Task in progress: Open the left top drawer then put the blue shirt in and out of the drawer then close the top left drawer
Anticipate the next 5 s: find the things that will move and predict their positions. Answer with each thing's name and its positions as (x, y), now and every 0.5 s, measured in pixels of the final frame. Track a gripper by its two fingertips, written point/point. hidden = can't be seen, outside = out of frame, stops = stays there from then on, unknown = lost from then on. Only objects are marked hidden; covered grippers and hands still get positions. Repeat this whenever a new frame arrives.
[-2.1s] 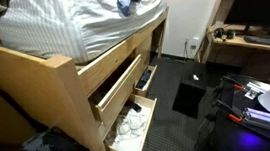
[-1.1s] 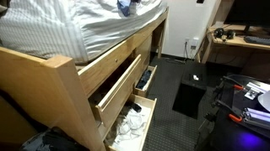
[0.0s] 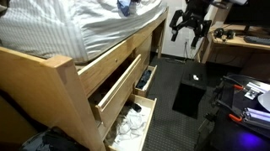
gripper: (191, 45)/(173, 40) (173, 59)/(157, 54) (172, 64)/(157, 60) (160, 77)/(146, 73) (155, 78)/(141, 73) (136, 77)/(125, 69) (134, 77)/(123, 69) (132, 77)/(122, 70) (133, 79)/(123, 72) (134, 80)/(124, 74) (137, 80)/(127, 75)

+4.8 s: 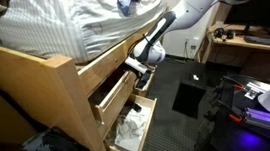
wooden drawer: (116, 91) (119, 94) (124, 96) (130, 98) (133, 100) stops
gripper: (135, 80)/(125, 74) (141, 80)/(131, 75) (152, 83)/(141, 81) (169, 85)/(158, 86) (181, 83)/(169, 85) (173, 74)/(161, 74) (168, 44)/(154, 40) (175, 18)/(160, 9) (165, 21)/(152, 10) outside outside

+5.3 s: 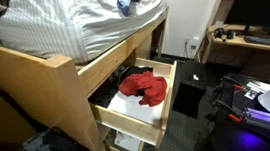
blue shirt: (125, 5) (125, 5) (125, 5) (125, 5) (125, 5) (125, 5) (126, 5) (130, 6) (133, 7) (145, 22) (145, 39)

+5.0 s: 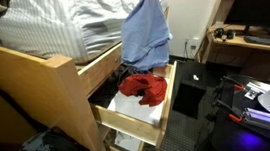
blue shirt: (145, 39) (136, 66) (134, 75) (135, 97) (135, 102) stops
gripper: outside (135, 23)/(135, 23) (132, 36)/(132, 36) (131, 40)/(129, 38) (131, 40)/(129, 38) (134, 45)/(130, 43) (143, 76)/(137, 73) (142, 75)/(137, 72) (150, 82)/(148, 77) (147, 89)/(144, 83) (143, 99)/(140, 91)

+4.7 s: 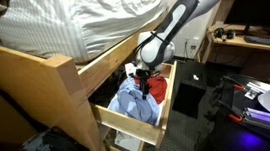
blue shirt: (135, 102) (135, 102) (135, 102) (135, 103) (135, 103) (135, 94) (136, 79) (137, 55) (135, 31) (125, 26) (132, 23)
gripper: (144, 98)/(141, 90) (142, 98)/(139, 89) (142, 100)/(139, 91) (140, 100)/(139, 95) (140, 99)/(140, 99) (139, 73)/(139, 73) (142, 34)/(142, 34) outside outside outside outside

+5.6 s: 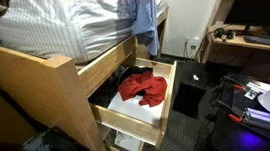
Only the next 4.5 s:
blue shirt: (145, 19) (136, 29) (139, 28) (140, 24) (132, 19) (146, 4) (140, 5) (127, 20) (129, 22) (129, 22)

